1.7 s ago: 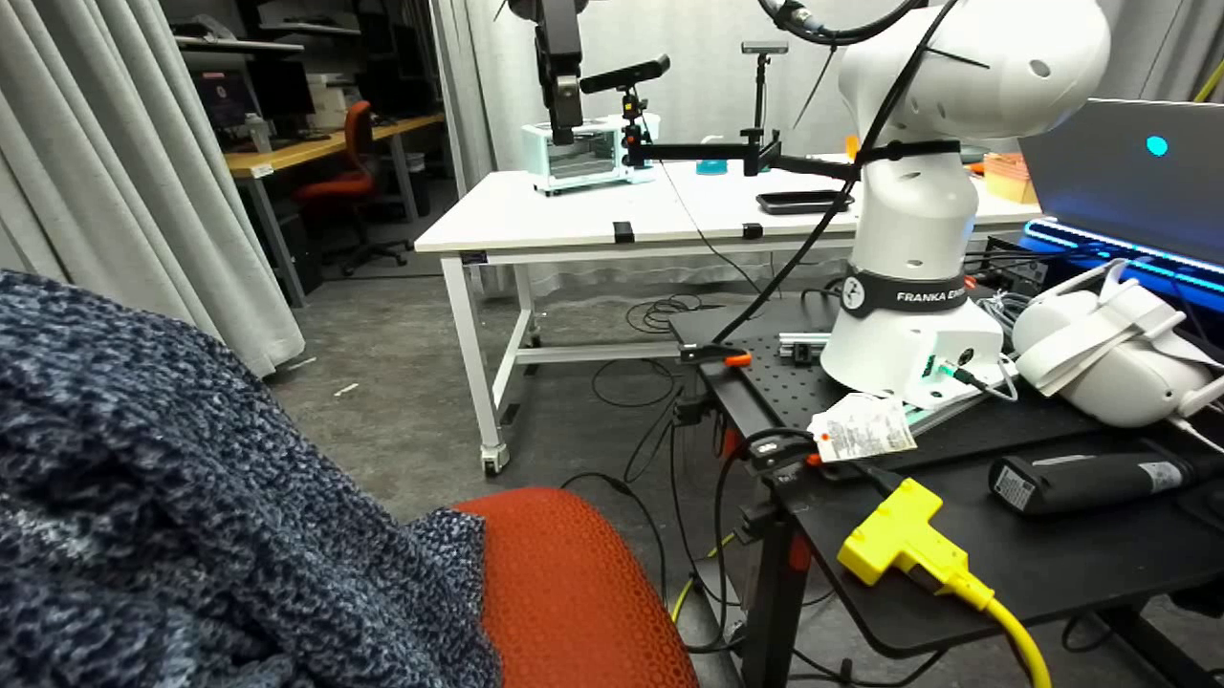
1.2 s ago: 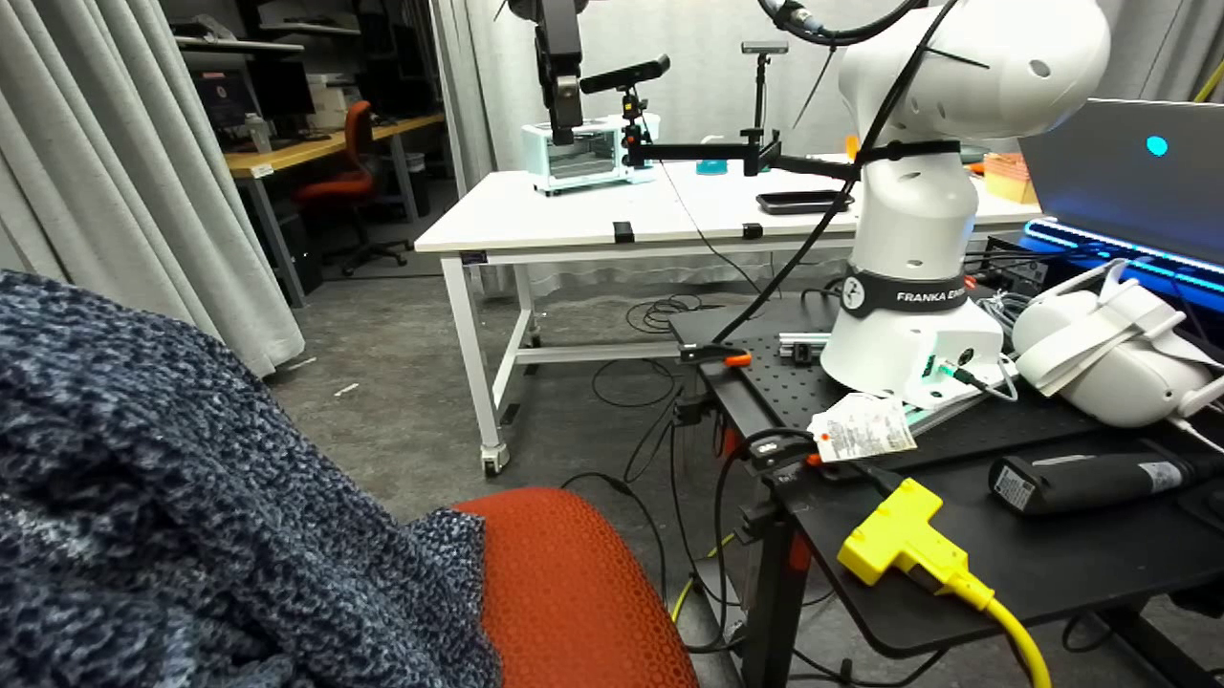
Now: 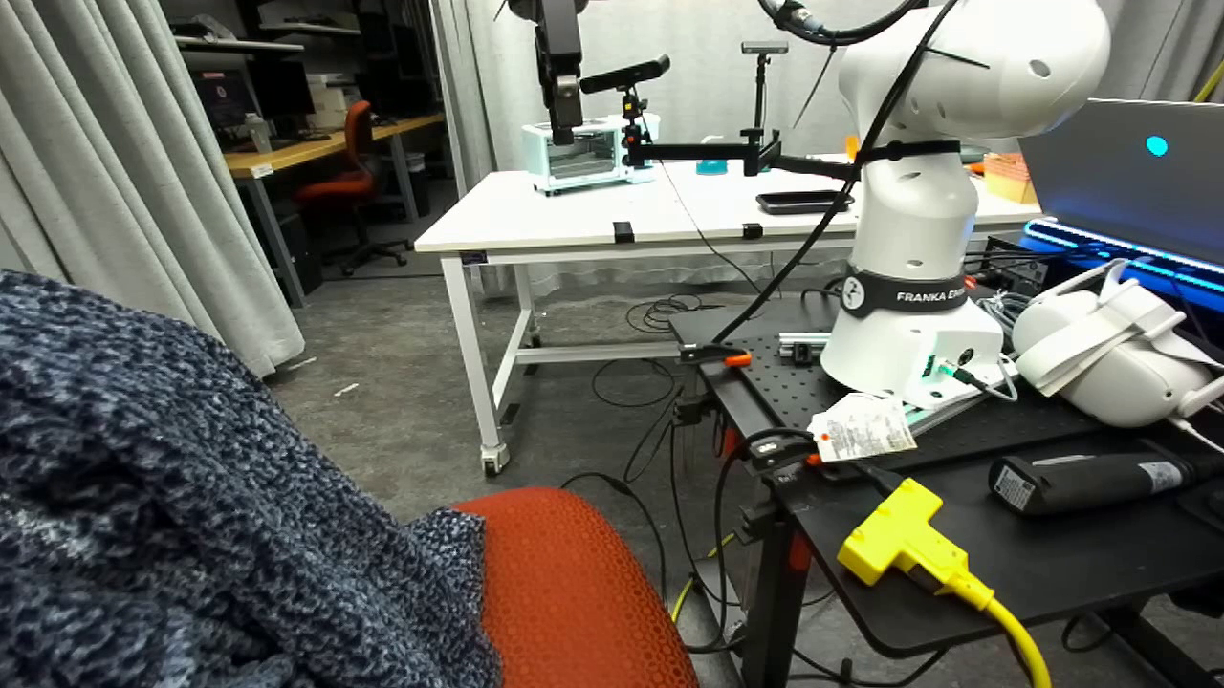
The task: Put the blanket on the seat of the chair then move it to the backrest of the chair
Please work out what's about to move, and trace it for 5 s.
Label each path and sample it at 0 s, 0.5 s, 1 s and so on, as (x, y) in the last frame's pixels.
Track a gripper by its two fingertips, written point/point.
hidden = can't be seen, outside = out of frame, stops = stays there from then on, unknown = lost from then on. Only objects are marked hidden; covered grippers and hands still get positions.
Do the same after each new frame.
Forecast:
gripper: (564, 143)/(570, 129) (563, 154)/(571, 145) (545, 198)/(561, 201) (470, 259)/(498, 286) (368, 284)/(397, 322) (294, 291)/(319, 334) (288, 293)/(316, 336) (171, 311)/(206, 355) (119, 378)/(153, 422) (76, 402)/(91, 427) (42, 377)/(44, 383)

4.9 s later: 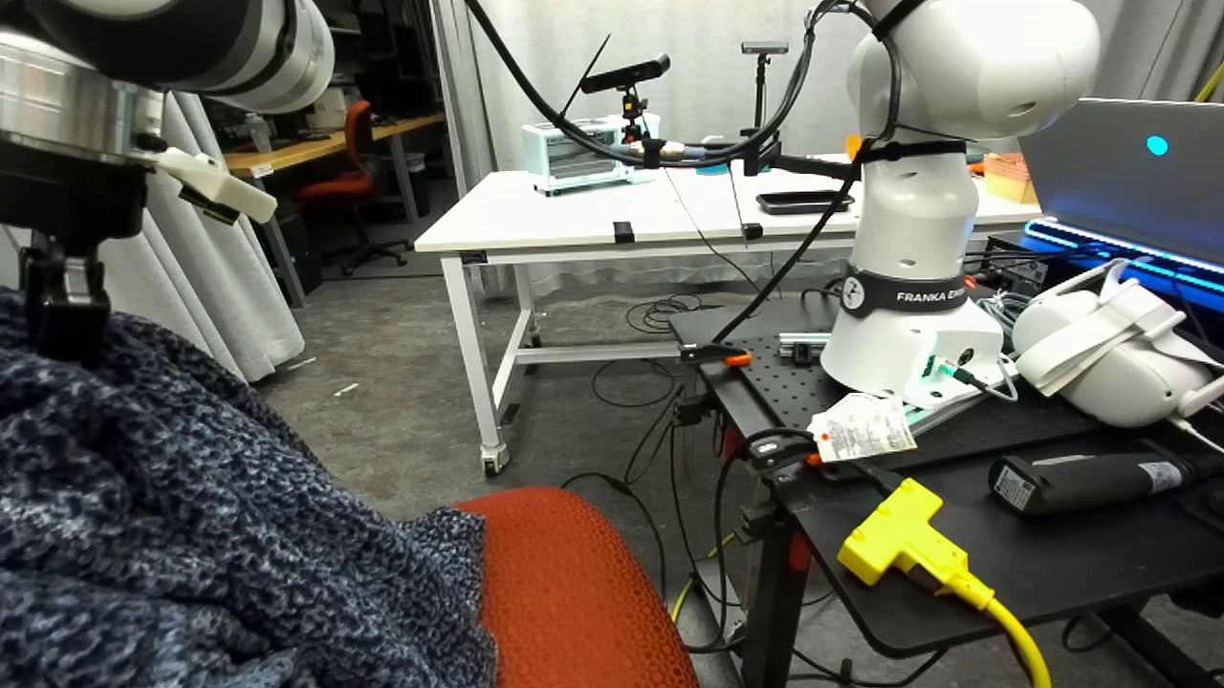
blue speckled knit blanket: (189, 526) (202, 481) (214, 436) (286, 438) (384, 446) (483, 468) (432, 516) (414, 545) (419, 561) (424, 578) (425, 579)
gripper: (54, 394)/(57, 400) (65, 312)/(67, 317) (220, 232)/(222, 235) (352, 186)/(353, 189) (446, 201)/(449, 204) (448, 275)/(453, 278) (336, 321)/(340, 324) (268, 293)/(284, 311) (254, 280)/(276, 306) (283, 318)/(298, 350) (320, 390)/(340, 427)

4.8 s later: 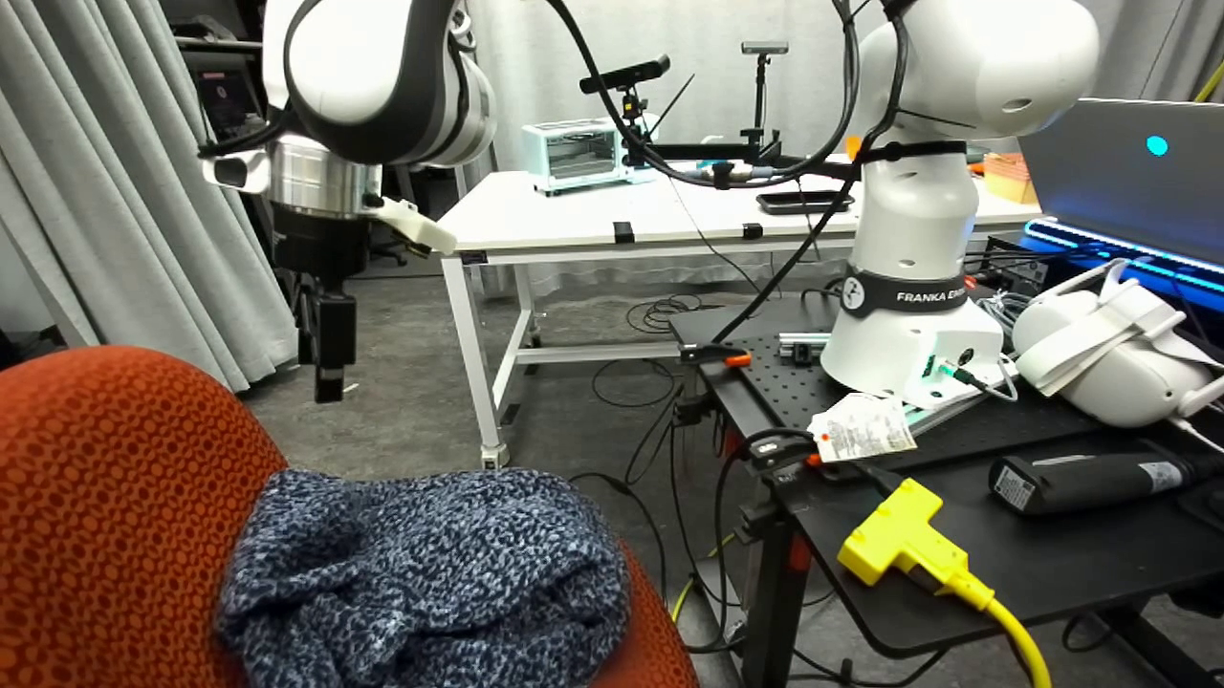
blue speckled knit blanket: (425, 579) (425, 579) (425, 579) (423, 579) (423, 579) (423, 579) (427, 574) (434, 566) (444, 566) (457, 568) (469, 571)
gripper: (309, 362)/(328, 397) (325, 421)/(343, 458) (335, 476)/(356, 513) (307, 513)/(335, 552) (248, 547)/(276, 586) (247, 558)/(257, 573) (259, 528)/(260, 530) (305, 474)/(306, 477) (408, 371)/(409, 373) (509, 326)/(513, 332) (519, 287)/(537, 307)

